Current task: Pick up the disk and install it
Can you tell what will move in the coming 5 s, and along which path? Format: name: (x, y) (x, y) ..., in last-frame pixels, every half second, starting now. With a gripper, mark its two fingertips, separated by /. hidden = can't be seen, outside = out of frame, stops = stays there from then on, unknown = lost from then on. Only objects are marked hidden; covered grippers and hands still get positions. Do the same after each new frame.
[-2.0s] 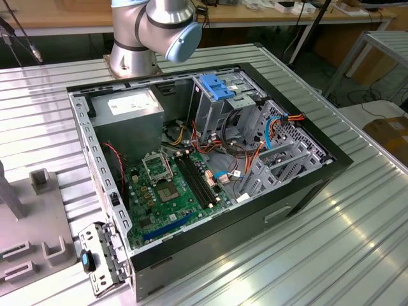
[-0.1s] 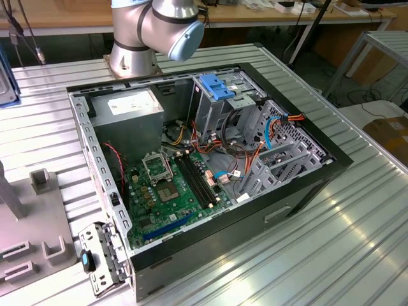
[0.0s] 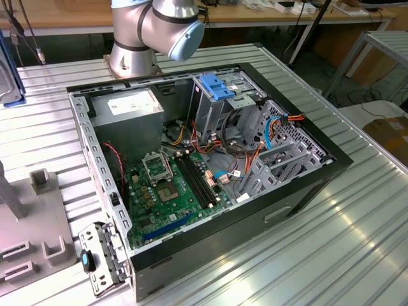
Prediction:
hard disk in blue caddy: (6, 69) (12, 57) (17, 53) (24, 51) (35, 49) (47, 48) (69, 46) (92, 45) (114, 43) (135, 41) (156, 40)
gripper: outside outside outside outside outside (15, 18)/(18, 30) (42, 18)/(45, 29) (74, 17)/(79, 28) (94, 17)/(100, 27) (113, 16)/(119, 26) (140, 16)/(147, 25)

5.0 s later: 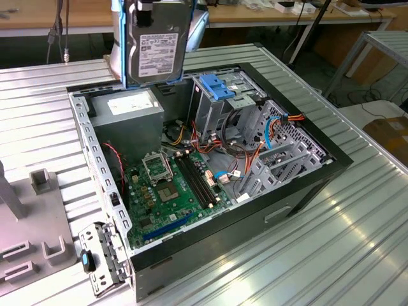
hard disk in blue caddy: (156, 40) (167, 39) (173, 38) (173, 38) (175, 40) (178, 43) (185, 52) (191, 60) (198, 69) (207, 77) (216, 81)
gripper: (140, 16)/(147, 25) (157, 16)/(164, 25) (157, 16)/(164, 25) (157, 16)/(164, 25) (158, 17)/(165, 26) (160, 19)/(167, 28) (168, 29)/(176, 39) (176, 37)/(184, 48) (184, 47)/(193, 59) (193, 57)/(203, 69) (204, 57)/(214, 69)

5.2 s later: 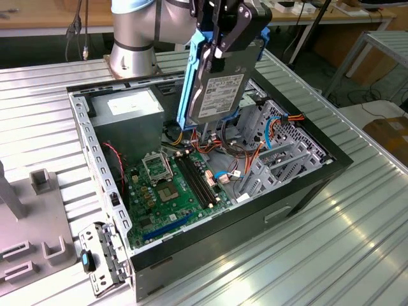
hard disk in blue caddy: (220, 81) (231, 89) (240, 97) (250, 105) (258, 104) (260, 104) (264, 103) (270, 102) (274, 102) (283, 105) (291, 108)
gripper: (208, 58)/(218, 69) (219, 66)/(229, 78) (229, 77)/(240, 90) (241, 82)/(252, 95) (251, 81)/(262, 94) (251, 81)/(263, 94) (255, 81)/(266, 93) (262, 80)/(274, 92) (265, 80)/(277, 92) (274, 85)/(286, 96) (287, 84)/(299, 95)

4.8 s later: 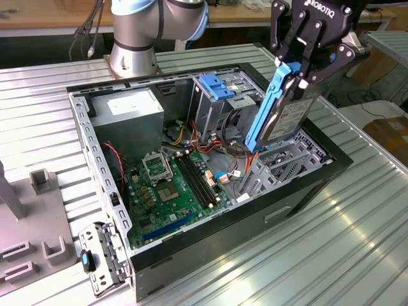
hard disk in blue caddy: (288, 106) (295, 111) (302, 115) (301, 119) (301, 122) (300, 125) (298, 128) (295, 131) (293, 134) (290, 137) (288, 140)
gripper: (282, 84)/(295, 95) (292, 85)/(304, 96) (297, 93)/(309, 104) (299, 97)/(310, 108) (297, 100)/(309, 111) (296, 103)/(307, 114) (294, 107)/(305, 118) (293, 109)/(304, 120) (291, 113)/(302, 124) (288, 117)/(299, 128) (286, 122)/(296, 133)

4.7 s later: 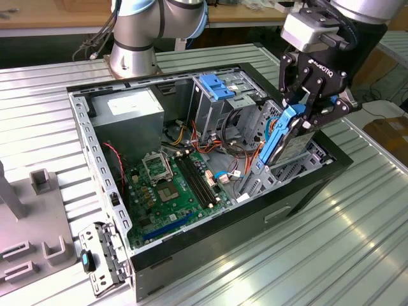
hard disk in blue caddy: (289, 138) (287, 142) (285, 145) (282, 148) (281, 150) (279, 154) (272, 164) stops
gripper: (287, 119)/(298, 130) (285, 123)/(295, 134) (283, 129)/(293, 139) (281, 133)/(290, 144) (280, 135)/(290, 145) (279, 133)/(291, 147) (293, 137)/(294, 138) (302, 134)/(302, 135) stops

